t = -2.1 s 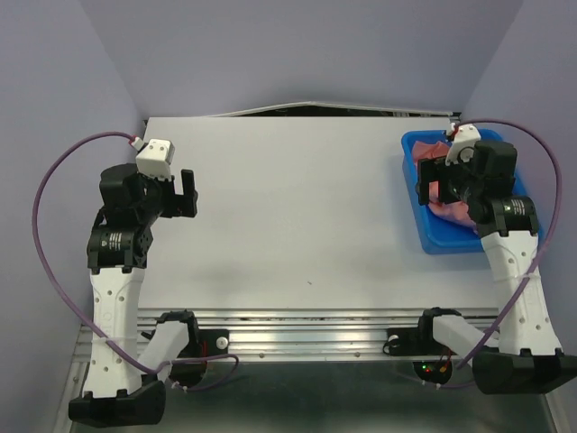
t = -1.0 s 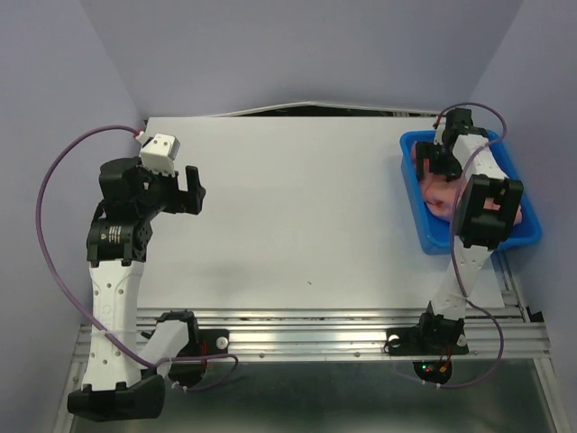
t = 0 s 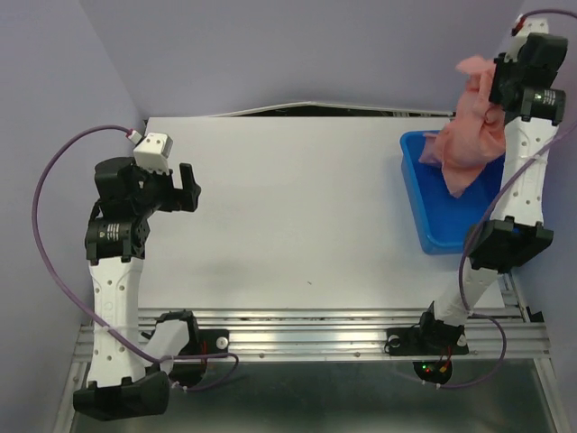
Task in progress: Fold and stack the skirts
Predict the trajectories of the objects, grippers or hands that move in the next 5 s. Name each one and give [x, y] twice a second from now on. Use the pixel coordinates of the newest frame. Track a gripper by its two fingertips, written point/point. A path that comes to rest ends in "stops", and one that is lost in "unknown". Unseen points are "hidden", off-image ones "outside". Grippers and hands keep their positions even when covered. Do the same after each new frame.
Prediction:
pink pleated skirt: [469, 131] [473, 90] [343, 144] [320, 220] [325, 251] [326, 261] [326, 261] [326, 261] [320, 259] [290, 253] [288, 234]
robot's left gripper: [166, 183]/[199, 187] [168, 183]/[198, 184] [172, 169]/[200, 173] [178, 188]/[205, 196] [206, 198]/[227, 208] [265, 217]/[279, 229] [267, 220]/[278, 233] [245, 212]/[258, 221] [236, 207]/[248, 215] [230, 205]/[243, 214] [215, 206]/[227, 224]
robot's right gripper: [501, 89]/[508, 89] [495, 15]/[502, 15] [358, 93]/[359, 93] [317, 216]/[320, 213] [342, 282]/[346, 252] [336, 233]/[347, 209] [331, 244]/[338, 217] [312, 254]/[302, 224] [298, 244]/[297, 242] [276, 187]/[275, 186] [296, 145]/[296, 144]

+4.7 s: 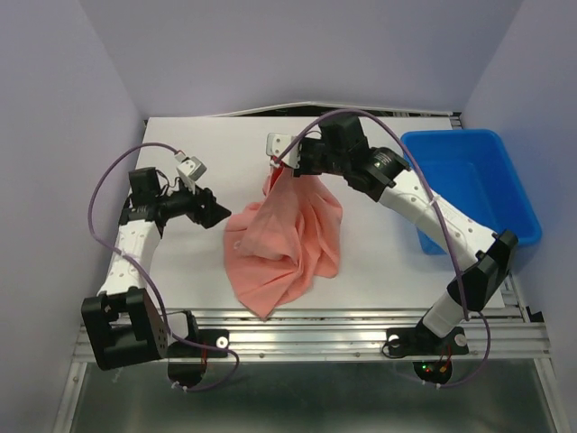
pink pleated skirt: [284, 240] [291, 229] [293, 225] [297, 222] [285, 205] [282, 191] [285, 222] [289, 257] [294, 270] stops
robot's left gripper: [217, 199]/[232, 212] [218, 217]/[227, 239] [223, 199]/[231, 223] [252, 196]/[256, 218] [220, 178]/[220, 178] [184, 136]/[184, 136] [187, 167]/[187, 167] [224, 238]/[224, 238] [228, 226]/[236, 237] [215, 206]/[223, 222] [214, 220]/[221, 240]
robot's right gripper: [290, 153]/[290, 152] [298, 146]/[299, 145] [298, 145]/[298, 144] [297, 143]/[297, 143] [321, 134]/[321, 133] [344, 125]/[345, 125] [339, 156]/[339, 155] [345, 235]/[345, 235] [337, 246]/[347, 231] [345, 231]/[364, 209] [335, 246]/[348, 227]

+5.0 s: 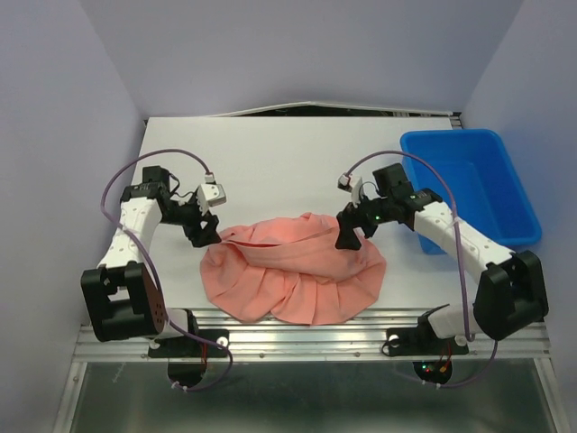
pink pleated skirt: [294, 270] [296, 269] [297, 268] [298, 268] [296, 253] [294, 222] [294, 175] [290, 224] [288, 238] [287, 220] [287, 215]
robot's left gripper: [214, 220]/[221, 240] [216, 223]/[221, 248] [237, 222]/[237, 247] [238, 237]/[236, 264] [244, 239]/[247, 267] [238, 210]/[238, 210] [216, 140]/[216, 140] [199, 176]/[199, 176] [216, 191]/[216, 191] [217, 140]/[240, 153] [215, 179]/[222, 183]
robot's right gripper: [335, 246]/[348, 227] [339, 226]/[339, 226] [341, 215]/[341, 215] [341, 215]/[341, 215] [342, 214]/[342, 214] [351, 195]/[351, 195] [367, 124]/[367, 124] [374, 153]/[374, 153] [356, 165]/[356, 165] [354, 151]/[377, 141] [350, 165]/[367, 154]

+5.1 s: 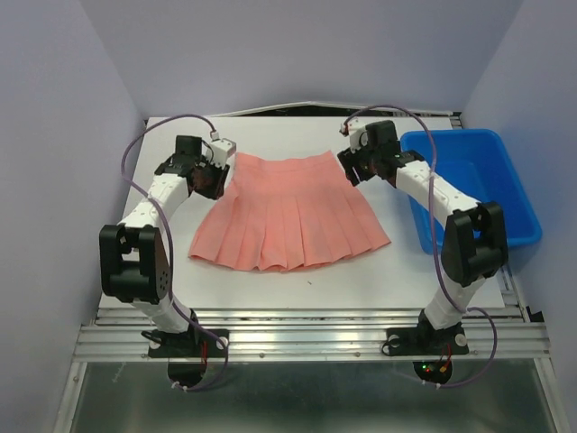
pink pleated skirt: [287, 215] [287, 216] [277, 218] [273, 219] [265, 229] [259, 236] [259, 236] [259, 238] [262, 239] [268, 236] [272, 235]
robot's left gripper: [217, 190]/[223, 192] [225, 222]/[227, 223] [229, 163]/[238, 166] [222, 173]/[234, 179] [242, 200]/[250, 205] [288, 228]/[289, 233] [318, 261]/[318, 262] [322, 270]/[322, 270] [331, 287]/[330, 293] [296, 208]/[298, 213] [293, 284]/[293, 287]
robot's right gripper: [349, 175]/[365, 164] [353, 230]/[362, 222] [302, 280]/[307, 271] [329, 207]/[338, 201] [321, 255]/[326, 252] [331, 177]/[347, 180] [324, 185]/[344, 192] [330, 192]/[330, 192] [337, 195]/[337, 195] [338, 191]/[338, 191] [336, 187]/[336, 187]

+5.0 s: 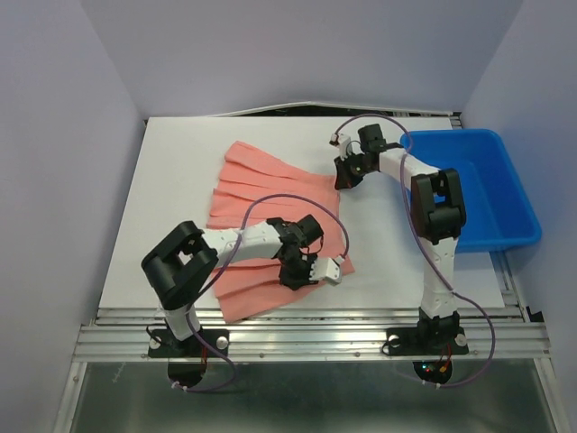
pink pleated skirt: [272, 235] [281, 250] [282, 253] [282, 253] [282, 253] [282, 253] [281, 221] [283, 204] [289, 228] [290, 231] [291, 233]
robot's left gripper: [297, 287]/[296, 289] [322, 298]/[318, 309] [265, 153]/[274, 177] [235, 137]/[248, 154] [236, 169]/[243, 184] [240, 182]/[240, 182] [235, 144]/[235, 144] [226, 133]/[226, 133] [241, 198]/[241, 198] [245, 230]/[245, 230] [242, 204]/[242, 204]
robot's right gripper: [336, 188]/[336, 188] [337, 205]/[339, 202] [326, 175]/[340, 159] [325, 191]/[338, 175] [331, 195]/[338, 183] [333, 194]/[333, 194] [335, 161]/[335, 160] [341, 141]/[342, 141] [350, 184]/[350, 184] [353, 205]/[353, 204] [355, 177]/[355, 177]

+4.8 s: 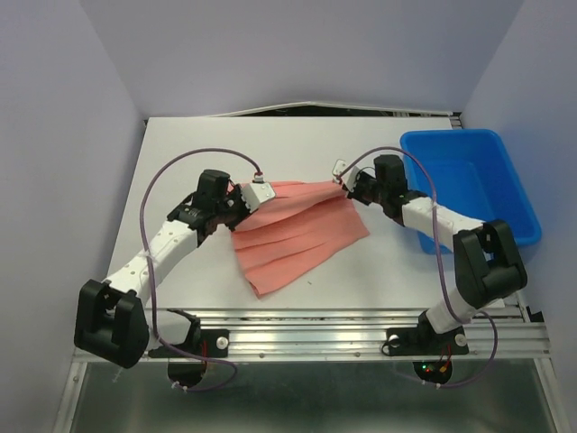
pink pleated skirt: [292, 231] [290, 236] [291, 240] [295, 242] [296, 242] [299, 240] [303, 237] stops
robot's left gripper: [246, 211]/[246, 211] [241, 219]/[241, 219] [251, 263]/[254, 280] [260, 228]/[265, 245] [256, 241]/[261, 245] [262, 189]/[265, 190] [205, 162]/[211, 162] [244, 214]/[245, 213] [249, 221]/[249, 221] [248, 219]/[248, 219] [248, 214]/[248, 214]
robot's right gripper: [352, 186]/[352, 186] [357, 194]/[357, 194] [361, 246]/[364, 222] [351, 205]/[359, 180] [345, 221]/[349, 206] [340, 245]/[342, 232] [302, 250]/[310, 231] [270, 216]/[287, 204] [275, 208]/[275, 207] [262, 215]/[263, 215] [253, 227]/[266, 218]

